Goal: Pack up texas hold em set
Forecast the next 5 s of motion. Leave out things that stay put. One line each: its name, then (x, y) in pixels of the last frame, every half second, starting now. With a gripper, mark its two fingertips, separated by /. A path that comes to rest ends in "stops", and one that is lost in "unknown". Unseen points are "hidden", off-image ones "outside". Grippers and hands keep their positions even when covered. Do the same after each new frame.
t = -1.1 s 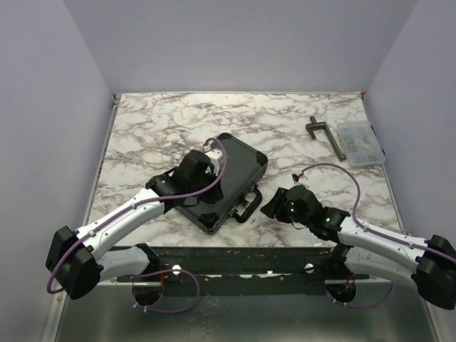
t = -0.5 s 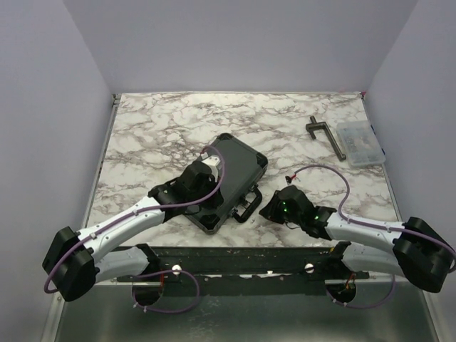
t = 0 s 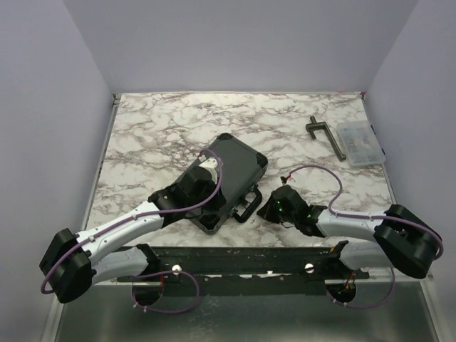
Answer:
robot's left gripper: (226, 202)/(226, 202) (226, 202)/(226, 202) (228, 201)/(228, 201) (228, 200)/(228, 200) (228, 201)/(228, 201) (229, 200)/(229, 200) (230, 199)/(230, 199) (231, 198)/(231, 198) stops
robot's right gripper: (258, 212)/(258, 212) (255, 211)/(255, 211) (254, 211)/(254, 211) (246, 200)/(246, 200) (245, 200)/(245, 200) (244, 200)/(244, 200) (240, 198)/(240, 198) (241, 199)/(241, 199) (246, 201)/(246, 201) stops

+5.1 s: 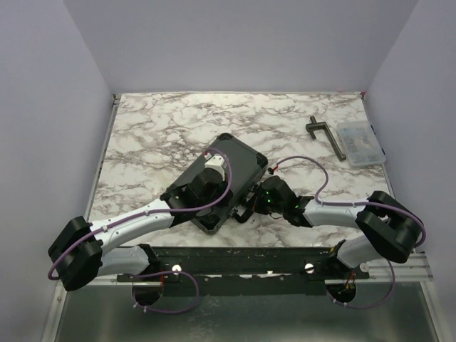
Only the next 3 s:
robot's left gripper: (233, 196)/(233, 196) (233, 196)/(233, 196) (228, 202)/(229, 202) (217, 200)/(229, 205) (186, 173)/(211, 185) (155, 164)/(185, 170) (137, 165)/(167, 169)
robot's right gripper: (246, 204)/(246, 204) (246, 203)/(246, 203) (247, 194)/(248, 194) (248, 173)/(258, 173) (254, 163)/(274, 161) (269, 162)/(289, 160) (275, 167)/(294, 166)

